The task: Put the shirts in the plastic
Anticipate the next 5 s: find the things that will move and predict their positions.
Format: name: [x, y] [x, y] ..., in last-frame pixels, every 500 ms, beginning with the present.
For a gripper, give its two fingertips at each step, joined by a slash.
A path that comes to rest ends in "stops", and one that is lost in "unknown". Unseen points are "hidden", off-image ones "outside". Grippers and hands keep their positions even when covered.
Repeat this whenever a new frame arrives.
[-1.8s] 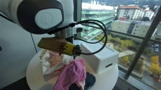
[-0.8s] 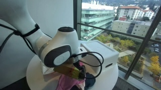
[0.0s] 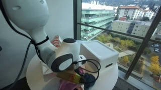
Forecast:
pink shirt: [71, 78] [74, 72] [77, 66] [79, 56] [80, 39] [73, 28] [66, 18] [55, 8] [34, 0] [23, 3] [37, 8]
dark navy shirt: [84, 83] [85, 79] [85, 76] [86, 70] [87, 61] [83, 52] [79, 42] [73, 33] [61, 23] [49, 24] [53, 30]
peach shirt: [80, 85] [83, 78] [86, 71] [89, 60] [90, 42] [85, 29] [80, 16] [77, 7] hidden [46, 1] [52, 5]
gripper: [80, 82]/[72, 79] [78, 80]/[75, 79] [81, 71]/[79, 70] [86, 53]/[84, 53] [88, 35]/[85, 35] [85, 24]/[82, 24] [79, 16]/[76, 17] outside outside outside outside

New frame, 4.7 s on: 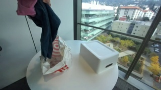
pink shirt: [27, 4] [45, 11] [43, 17] [40, 21] [47, 30] [57, 40] [60, 49] [58, 61] [56, 64] [56, 65] [56, 66]
dark navy shirt: [47, 26] [59, 33] [56, 37] [53, 40] [57, 44] [62, 50] [64, 56] [67, 63] [67, 64] [67, 65] [68, 66]
peach shirt: [46, 1] [57, 8] [54, 12] [50, 16] [57, 27] [67, 39] [70, 47] [68, 56] [65, 58] stops
white and red plastic bag: [55, 57] [55, 57] [56, 57] [56, 58] [57, 59] [57, 60] [57, 61] stops
gripper: outside [49, 1]/[47, 2] [47, 7]/[44, 7] [43, 9]/[40, 10] [50, 22]/[47, 22] [61, 29]/[58, 29] [68, 39]/[66, 39] [66, 54]/[63, 54] [58, 53]/[56, 53] [56, 56]/[54, 57] [59, 58]/[56, 58]

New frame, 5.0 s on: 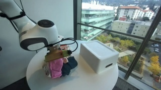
pink shirt: [56, 66] [58, 64] [56, 61] [54, 59] [52, 61] [51, 61] [51, 61] [52, 59] stops
dark navy shirt: [68, 66] [69, 65] [67, 62] [65, 60] [63, 60] stops
peach shirt: [64, 58] [66, 57] [64, 54] [62, 53] [59, 55] hidden hidden [59, 54] stops
white and red plastic bag: [57, 62] [59, 61] [58, 59] [57, 57] stops
gripper: [59, 58]/[56, 58] [61, 59]/[59, 59] [59, 55]/[57, 55] [56, 52]/[54, 52] [54, 57]/[52, 58] [54, 59]/[52, 60] [58, 55]/[52, 58] [62, 56]/[53, 59] [54, 66]/[44, 70] [46, 65]/[35, 69] [42, 63]/[31, 67]

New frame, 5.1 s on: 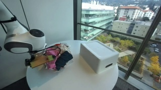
pink shirt: [52, 59] [52, 59] [52, 59] [52, 59] [53, 59] [54, 60] [54, 59] [54, 58] [55, 54] [53, 60] [50, 65]
dark navy shirt: [64, 60] [64, 60] [64, 60] [64, 61] [65, 61] [66, 61] [65, 61] [64, 63] [63, 61] [63, 66] [63, 69]
white and red plastic bag: [57, 57] [57, 57] [57, 57] [57, 57] [56, 58] [55, 59] [54, 60] [51, 61] [50, 60] [50, 65] [49, 69]
gripper: [42, 62]/[31, 67] [44, 62]/[34, 66] [47, 62]/[38, 66] [49, 64]/[41, 68] [49, 66]/[47, 67] [50, 71]/[49, 71] [51, 65]/[50, 65] [44, 58]/[43, 57] [46, 51]/[45, 50] [48, 58]/[46, 57] [45, 78]/[44, 78]

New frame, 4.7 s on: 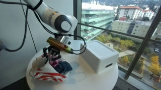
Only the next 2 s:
pink shirt: [52, 64] [49, 66] [47, 68] stops
dark navy shirt: [63, 68] [63, 70] [62, 72] stops
white and red plastic bag: [50, 68] [49, 70] [48, 71] stops
gripper: [47, 65]/[46, 64] [44, 83]/[42, 82] [47, 83]/[41, 82] [52, 69]/[39, 67] [51, 62]/[38, 62]

